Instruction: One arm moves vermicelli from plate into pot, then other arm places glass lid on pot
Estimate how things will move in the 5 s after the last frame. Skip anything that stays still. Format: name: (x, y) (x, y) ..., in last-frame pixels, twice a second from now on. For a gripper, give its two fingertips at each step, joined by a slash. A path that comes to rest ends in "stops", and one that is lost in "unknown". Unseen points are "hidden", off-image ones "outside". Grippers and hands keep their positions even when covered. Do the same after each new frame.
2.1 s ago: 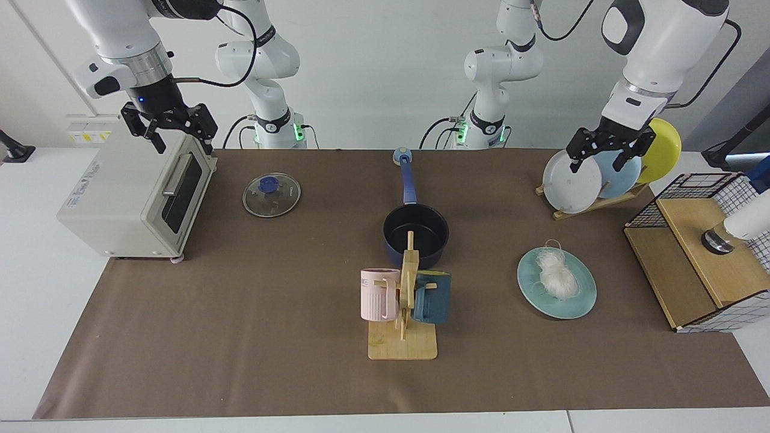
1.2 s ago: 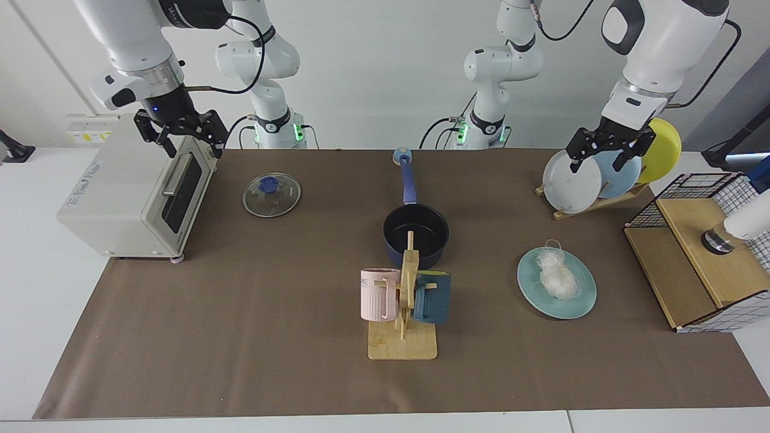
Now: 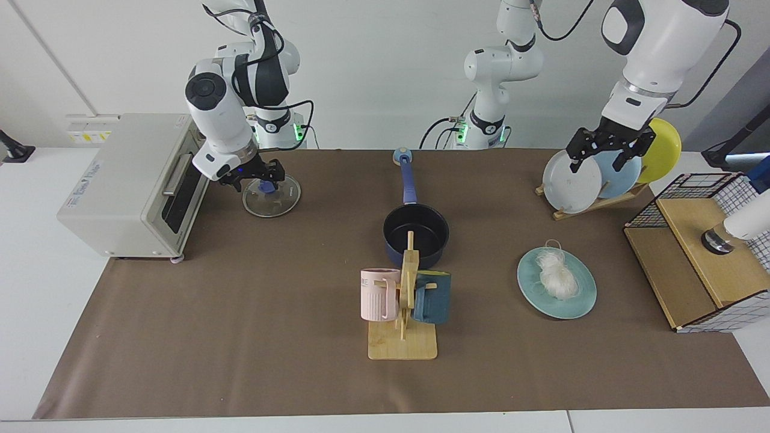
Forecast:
white vermicelli bundle: (557, 274) (557, 274) (557, 274) (557, 274) (558, 277) (555, 270) (505, 238) (429, 227) (424, 234) (422, 239) (420, 238)
robot's left gripper: (575, 170)/(614, 168) (581, 204)/(618, 201) (566, 272)/(597, 266) (546, 285)/(575, 278) (541, 284)/(563, 279) (551, 281)/(565, 278) (485, 239)/(500, 237) (418, 227)/(432, 227) (410, 238)/(424, 237) (408, 242)/(434, 240) (450, 223)/(487, 217)
robot's right gripper: (242, 190)/(276, 187) (249, 191)/(281, 189) (253, 190)/(283, 188) (255, 190)/(285, 188) (257, 192)/(285, 190) (257, 193)/(286, 191) (261, 194)/(282, 193) (264, 194)/(278, 193) (257, 194)/(272, 193) stops

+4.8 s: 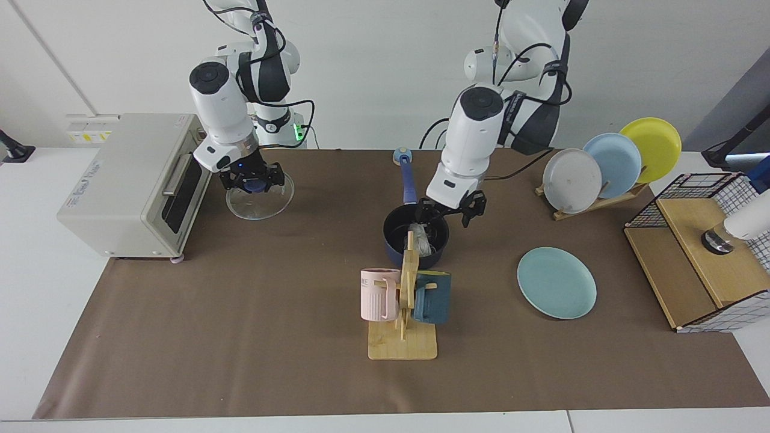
glass lid with blue knob: (260, 194) (280, 190) (332, 181) (382, 185) (406, 203) (415, 219) (417, 227) stops
robot's left gripper: (429, 231)/(464, 225) (519, 205)/(555, 199) (584, 186)/(622, 186) (572, 189)/(611, 190) stops
robot's right gripper: (253, 196)/(269, 194) (268, 193)/(284, 192) (322, 178)/(339, 178) (376, 182)/(392, 184) (404, 206)/(420, 210) (412, 219)/(428, 223) (410, 225)/(426, 229) stops

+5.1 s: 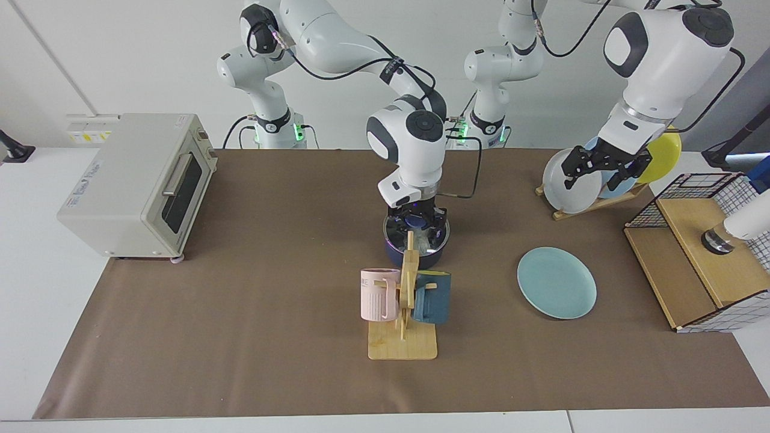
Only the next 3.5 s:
robot's right gripper: (409, 228)/(424, 232) (405, 227)/(424, 232) (397, 207)/(432, 214) (365, 188)/(404, 193) (284, 199)/(325, 199) (211, 182)/(254, 180) (193, 161)/(236, 160) (180, 134)/(221, 134)

